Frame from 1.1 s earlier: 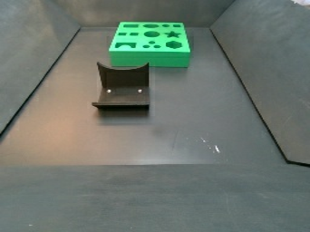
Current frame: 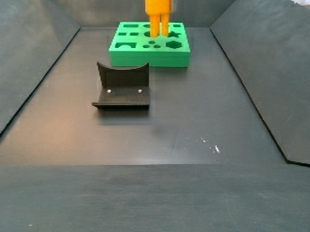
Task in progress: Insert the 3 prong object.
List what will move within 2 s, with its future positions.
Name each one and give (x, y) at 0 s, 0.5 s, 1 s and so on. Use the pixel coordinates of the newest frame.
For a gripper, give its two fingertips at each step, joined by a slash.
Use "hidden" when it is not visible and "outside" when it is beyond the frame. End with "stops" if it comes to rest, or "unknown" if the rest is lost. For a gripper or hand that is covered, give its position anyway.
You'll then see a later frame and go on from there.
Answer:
orange three-prong object: (158, 14) (157, 24) (150, 25) (155, 34) (156, 42)
robot gripper: (148, 6)/(173, 10) (147, 19)/(170, 23) (139, 20)/(162, 25) (146, 31)/(168, 34) (147, 39)/(169, 43)

